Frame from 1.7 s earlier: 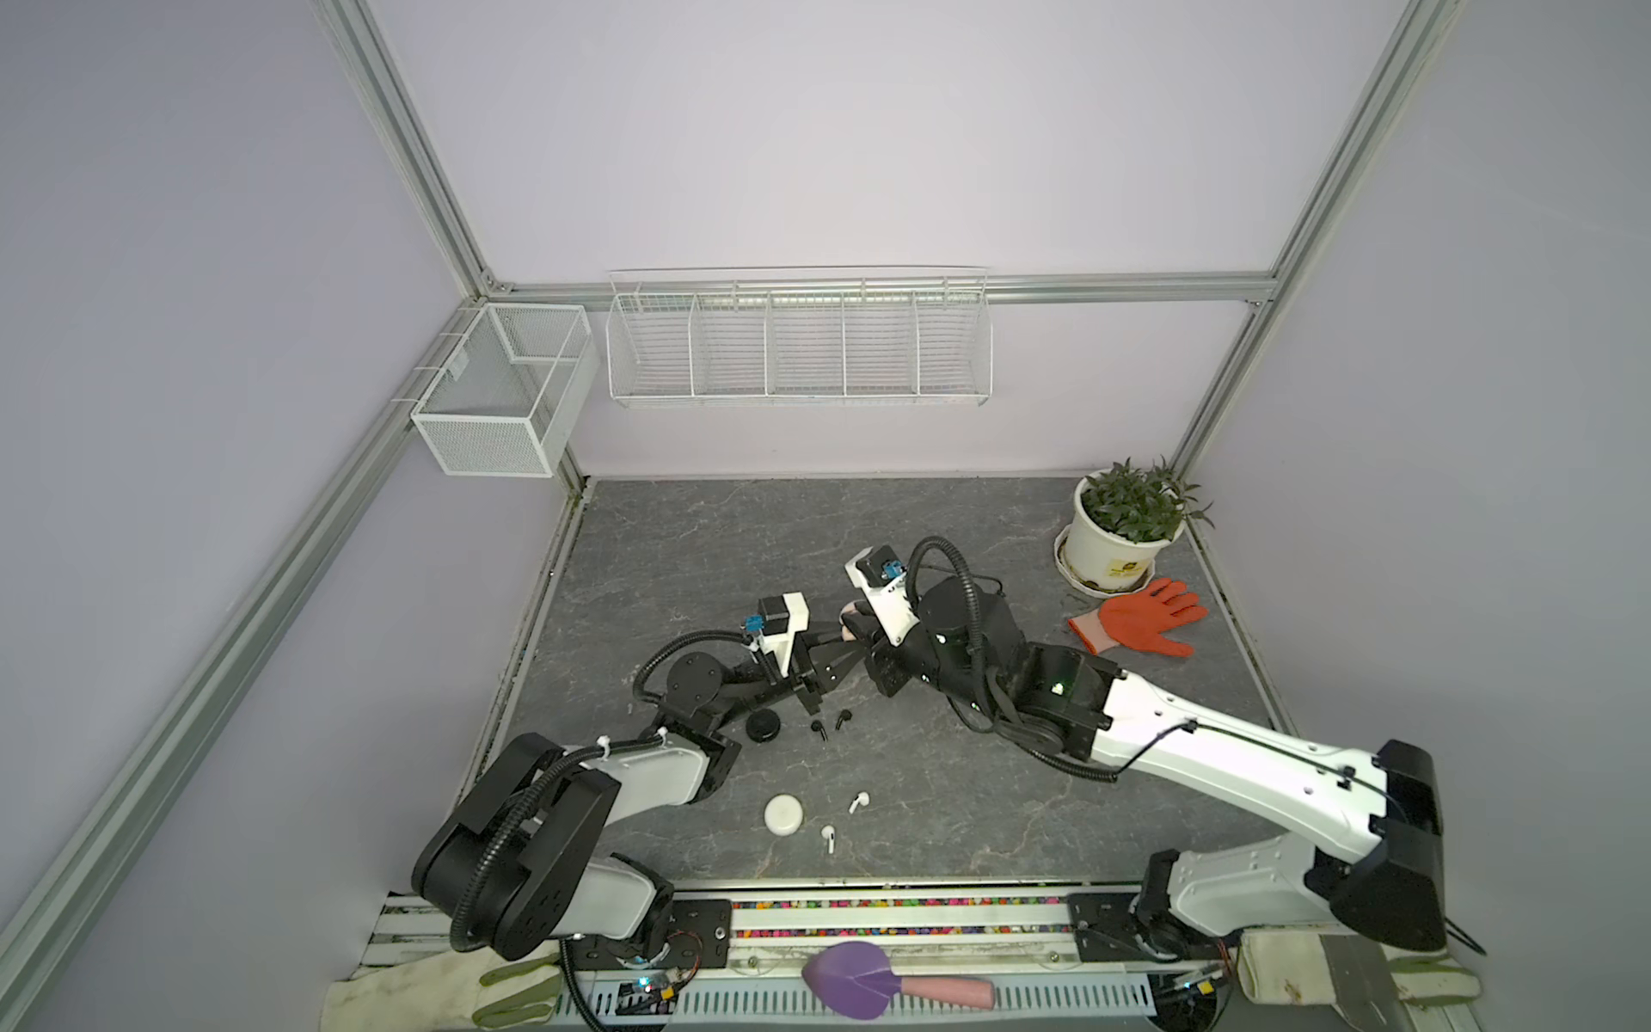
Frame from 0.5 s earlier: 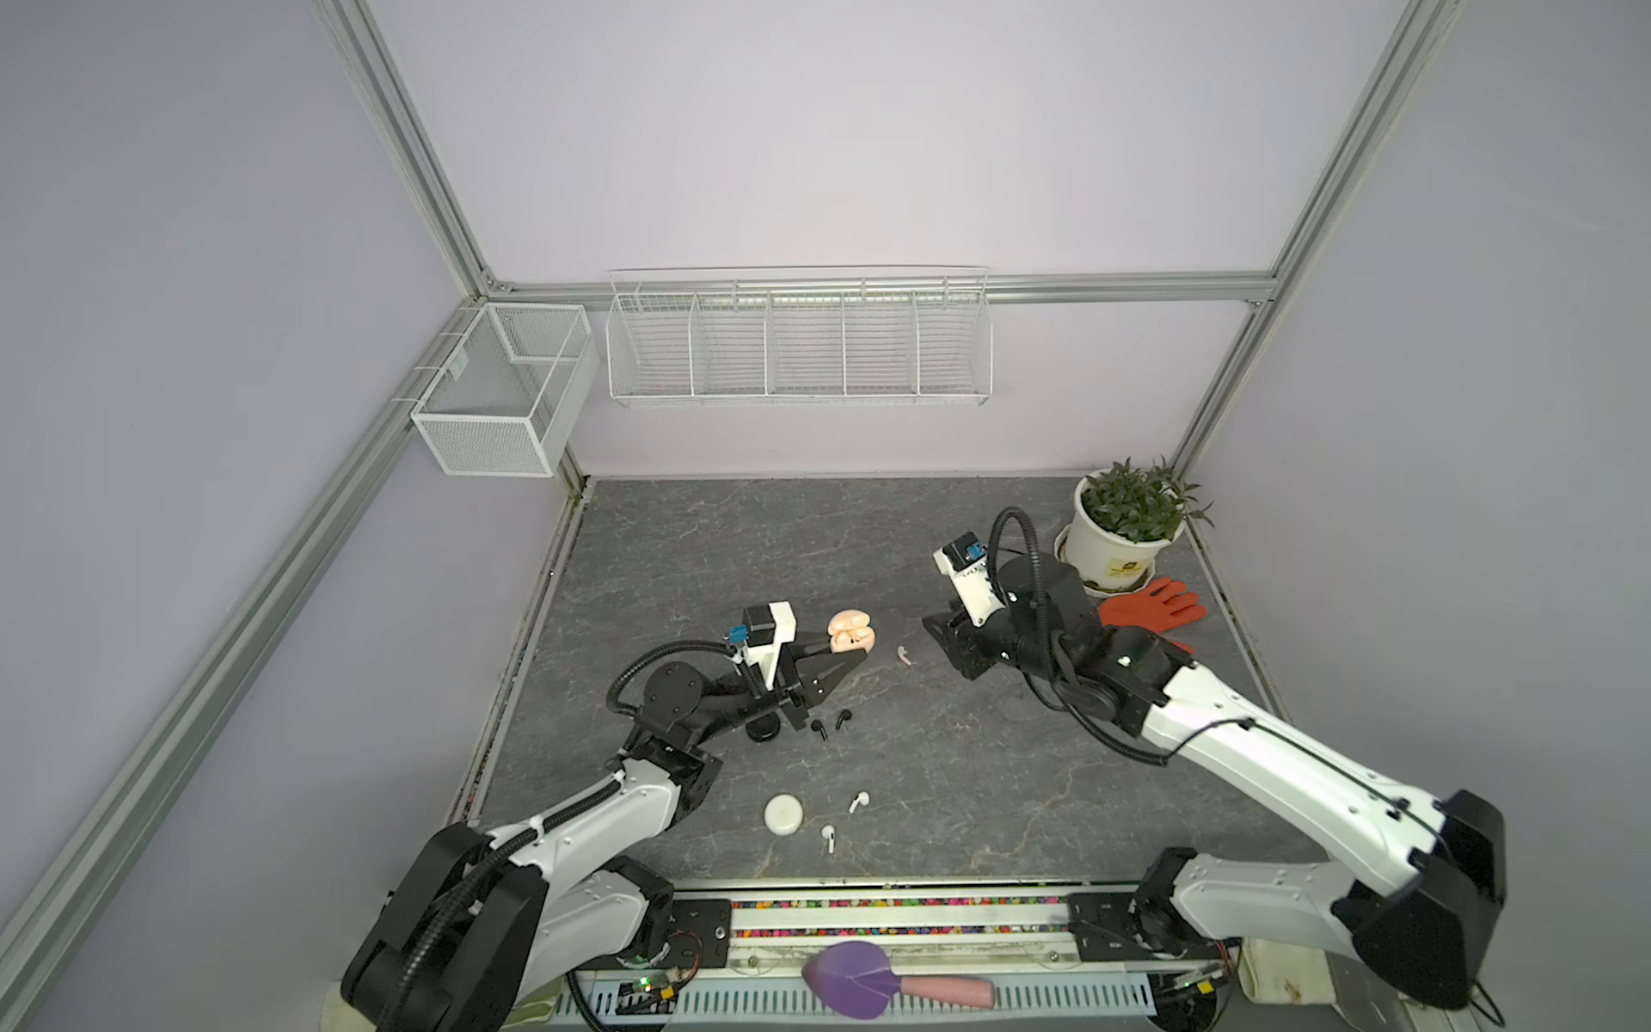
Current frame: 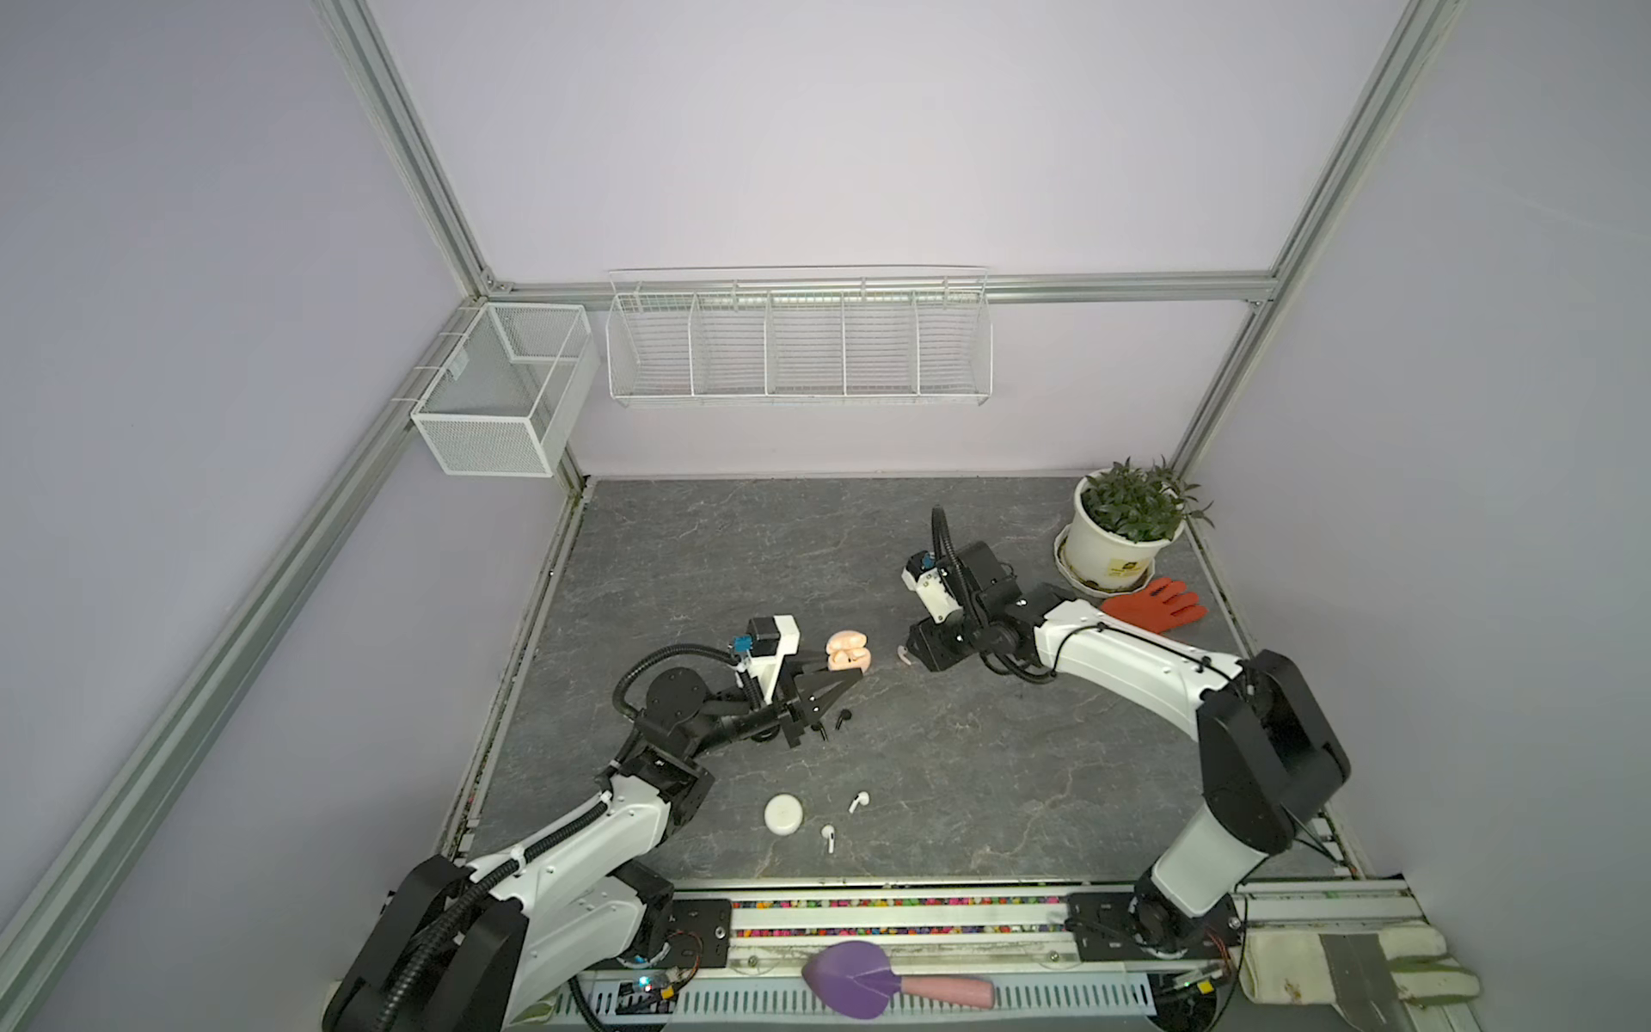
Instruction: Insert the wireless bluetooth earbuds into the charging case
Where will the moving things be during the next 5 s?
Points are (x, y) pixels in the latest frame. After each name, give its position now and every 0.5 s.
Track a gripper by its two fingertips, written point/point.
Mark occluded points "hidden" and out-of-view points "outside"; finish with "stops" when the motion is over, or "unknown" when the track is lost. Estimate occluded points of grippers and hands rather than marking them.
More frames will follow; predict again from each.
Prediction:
right gripper: (903, 653)/(916, 645) (898, 658)/(911, 653) (895, 662)/(908, 659) (895, 664)/(907, 660) (895, 667)/(906, 662) stops

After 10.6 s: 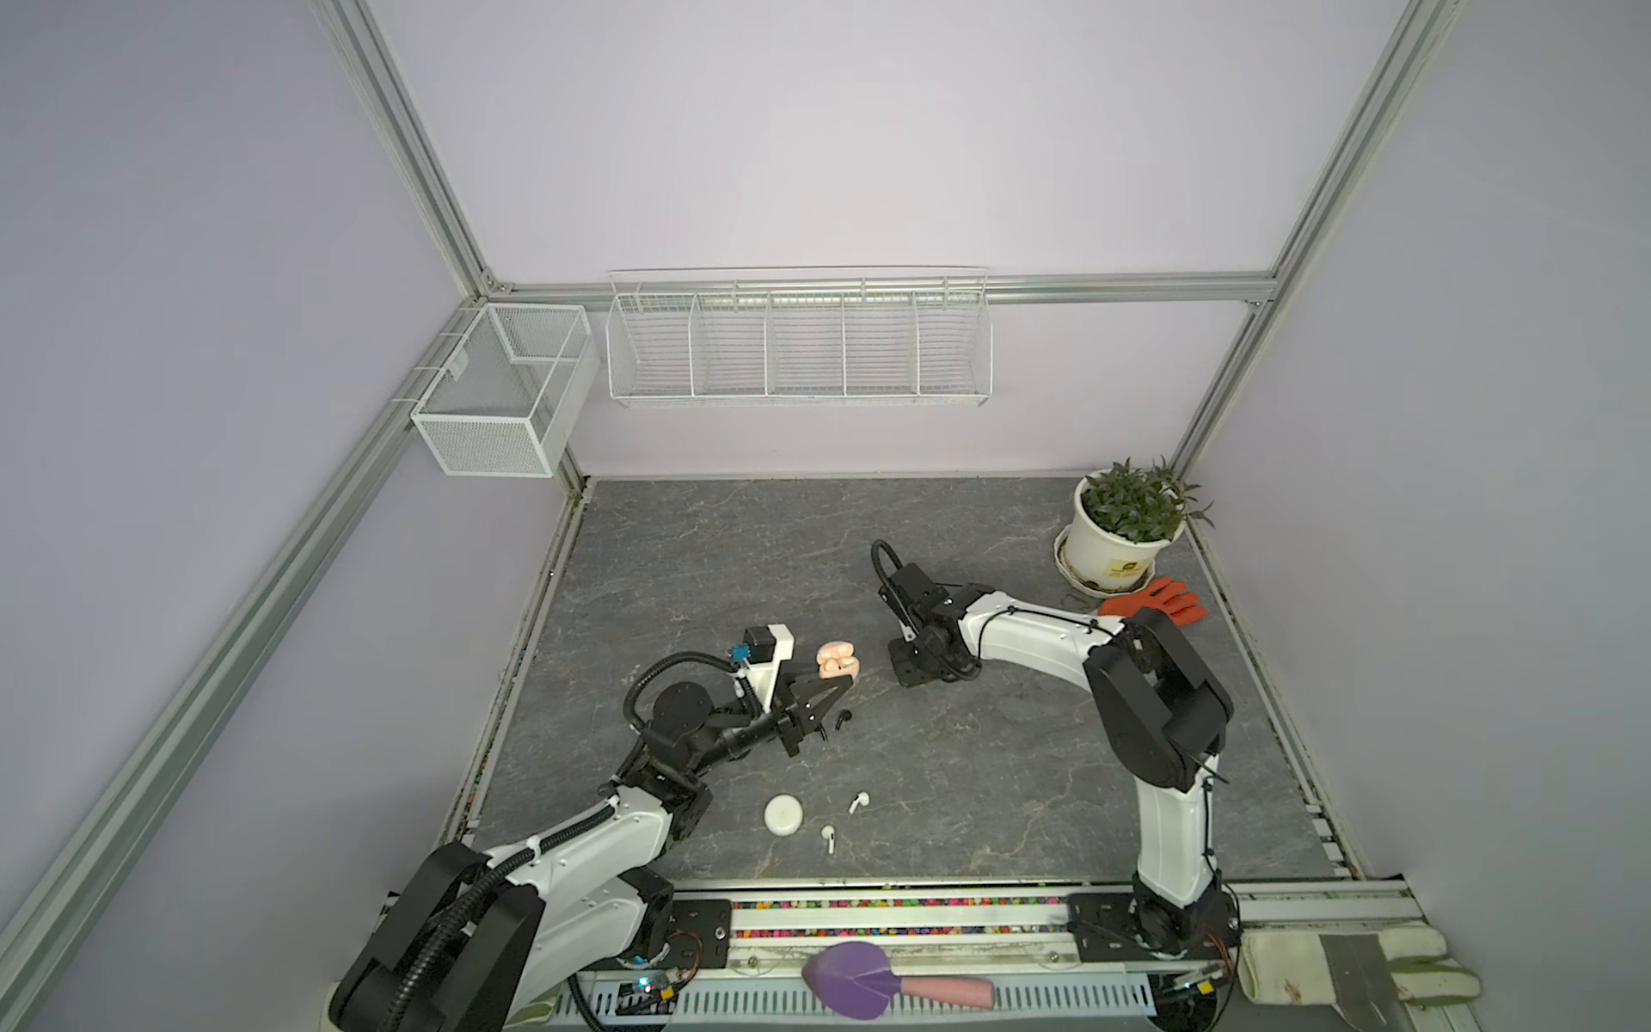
pink charging case: (838, 660) (838, 640) (846, 623) stops
pink earbud: hidden hidden hidden (880, 578) (865, 598) (860, 609) (857, 614) stops
left gripper: (854, 679)/(836, 668) (857, 660)/(836, 648) (864, 643)/(843, 630) stops
right gripper: (900, 681)/(905, 676) (908, 632)/(913, 627) (894, 596)/(897, 590) (876, 572)/(879, 564) (863, 591)/(865, 584) (859, 604)/(862, 596) (854, 609)/(857, 601) stops

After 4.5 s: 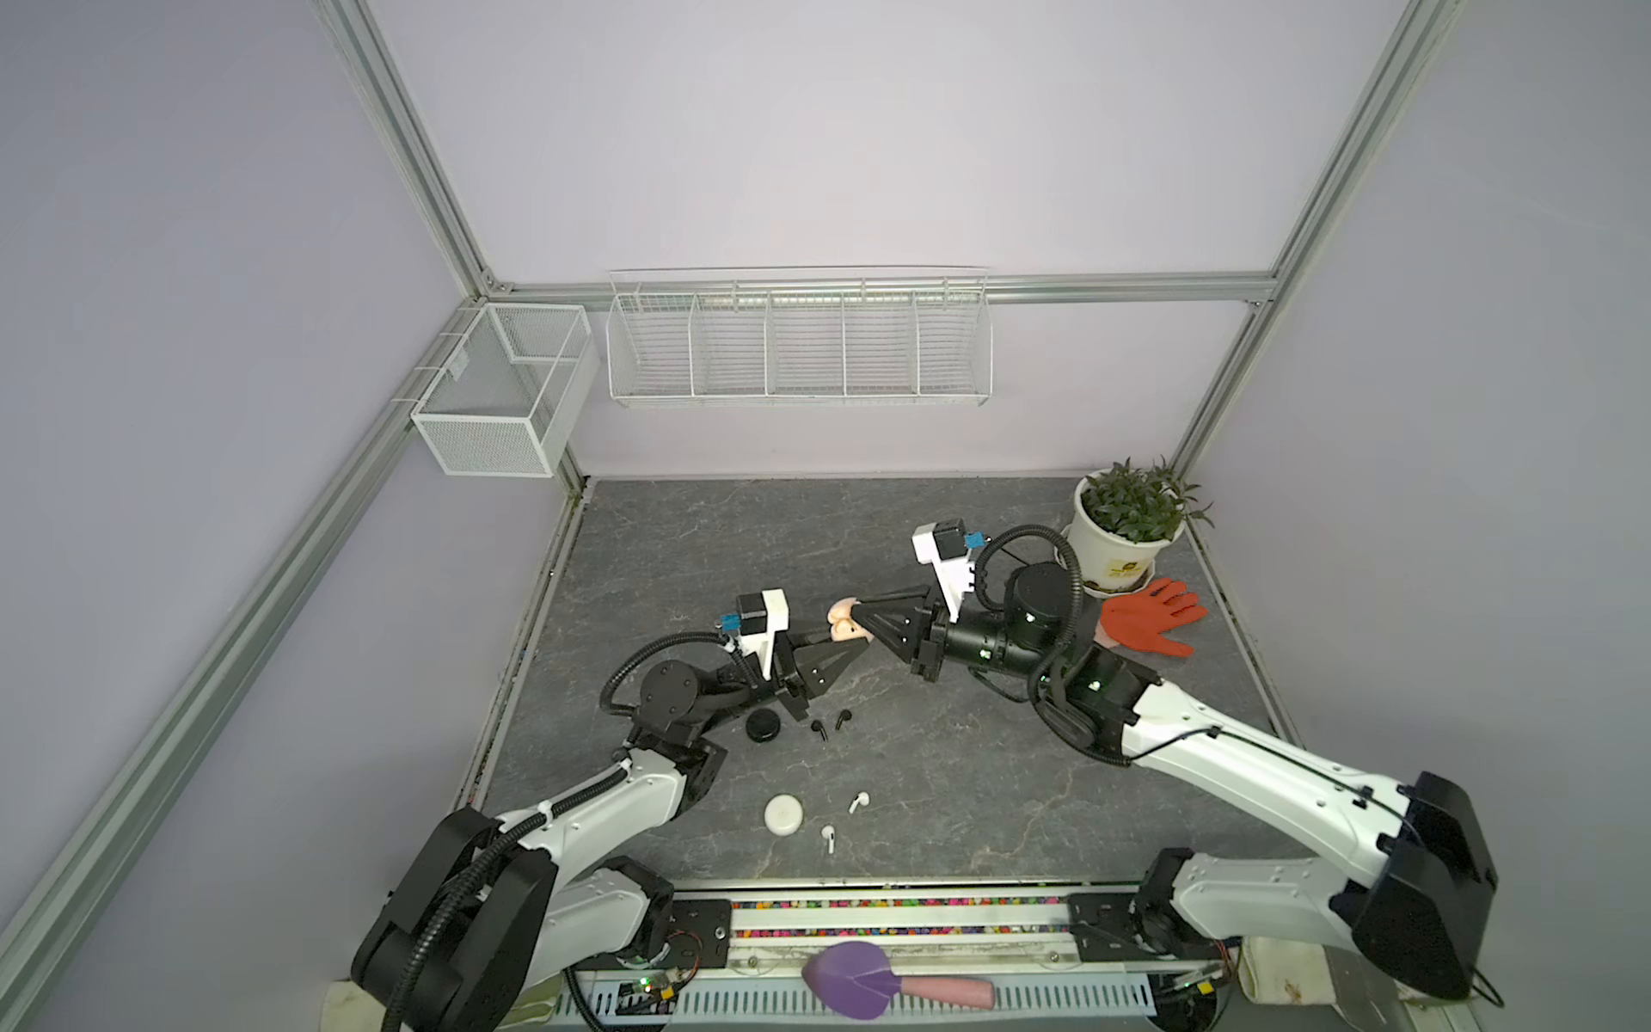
pink charging case: (849, 619) (849, 620) (853, 627) (870, 648) (874, 652) (877, 658) stops
pink earbud: (851, 619) (851, 622) (856, 630) (875, 654) hidden hidden hidden hidden hidden hidden hidden
left gripper: (867, 640)/(846, 627) (867, 640)/(846, 627) (870, 648)/(850, 635) (883, 673)/(865, 659) (887, 678)/(869, 663) stops
right gripper: (849, 614)/(851, 606) (852, 616)/(860, 601) (862, 617)/(882, 594) (892, 646)/(909, 613) (881, 660)/(894, 635) (892, 662)/(902, 633) (902, 664)/(909, 631) (899, 666)/(901, 637) (895, 668)/(893, 642) stops

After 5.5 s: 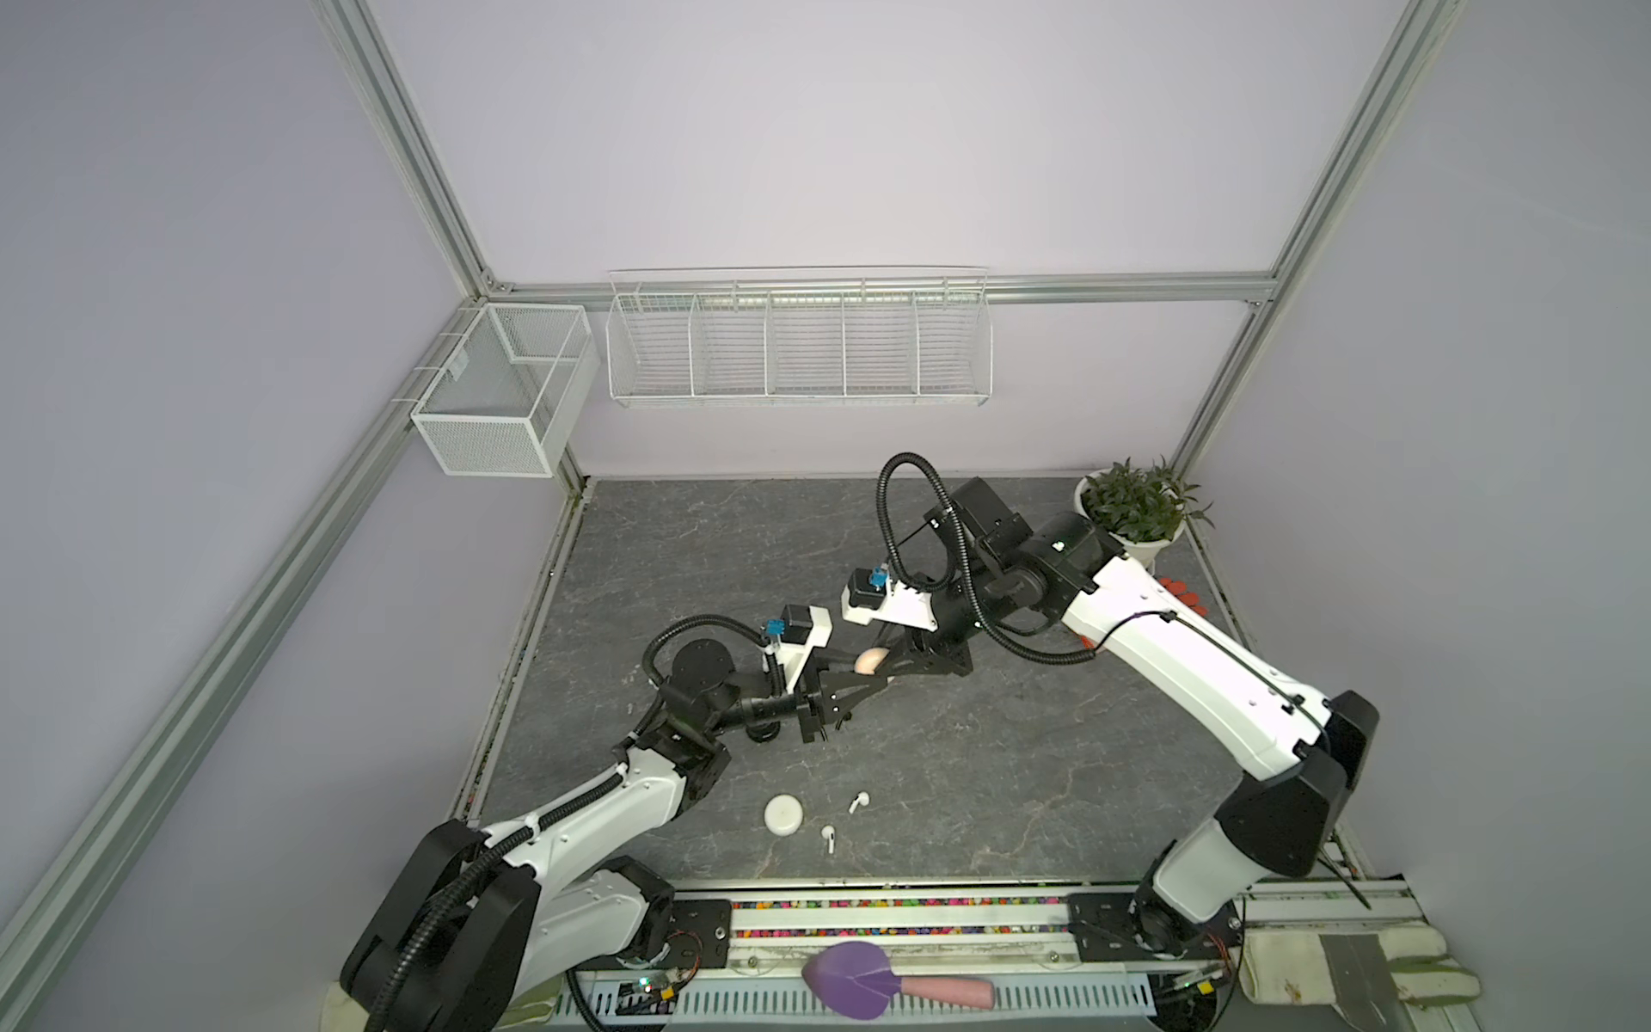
left gripper: (887, 679)/(869, 663) (884, 665)/(864, 651) (885, 656)/(864, 643) (885, 653)/(864, 640) (885, 653)/(864, 640) (886, 654)/(866, 641) (888, 655)/(867, 641) (884, 655)/(859, 632) (855, 645)/(819, 621) (845, 634)/(804, 620) (844, 630)/(802, 618)
right gripper: (880, 673)/(880, 645) (881, 662)/(889, 628) (883, 645)/(893, 615) (877, 640)/(889, 617) (875, 640)/(886, 621) (875, 643)/(885, 623) (875, 644)/(885, 624) (874, 642)/(886, 624) (875, 641)/(892, 629) (883, 636)/(900, 629) (890, 632)/(907, 623)

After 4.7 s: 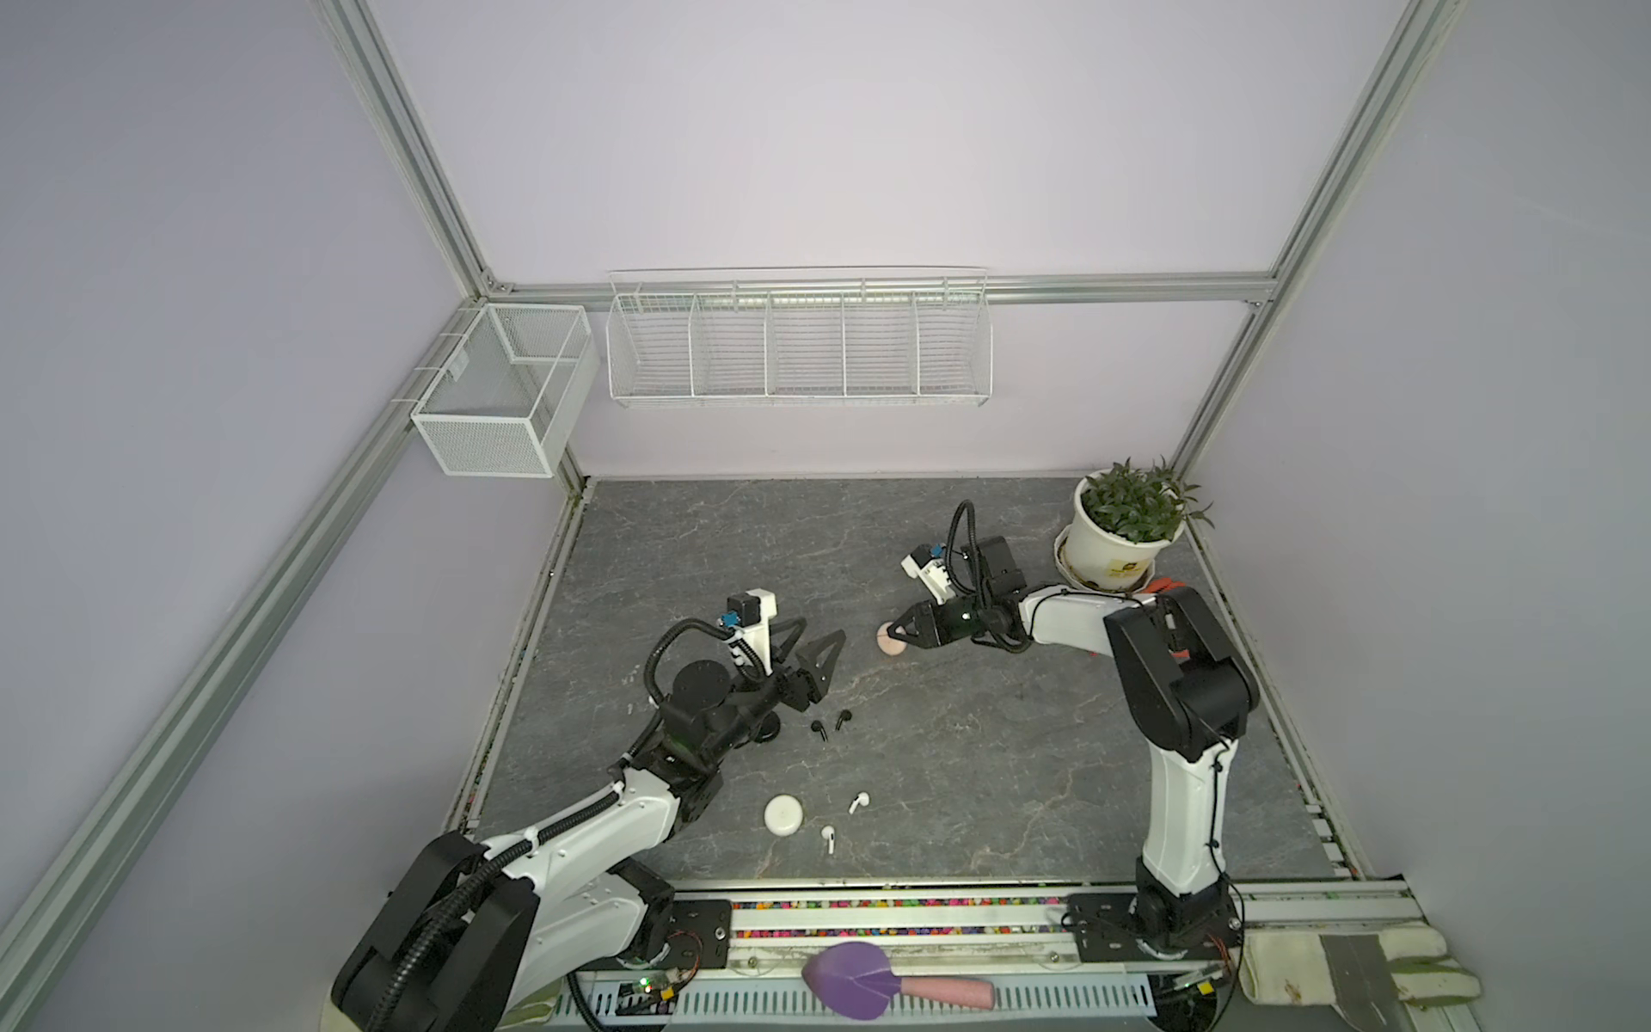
left gripper: (846, 632)/(805, 619) (842, 628)/(801, 617) (829, 635)/(787, 629) (805, 646)/(762, 649) (797, 648)/(756, 655) (792, 650)/(748, 658) (761, 676)/(758, 658) (722, 691)/(717, 660) (719, 695)/(714, 662) stops
right gripper: (887, 632)/(903, 627) (892, 632)/(909, 620) (884, 651)/(902, 634) (872, 672)/(886, 652) (872, 666)/(885, 645) (872, 666)/(885, 648) (846, 707)/(864, 679) (787, 735)/(810, 709) (774, 742)/(784, 713) (763, 742)/(765, 715) (759, 738)/(761, 713)

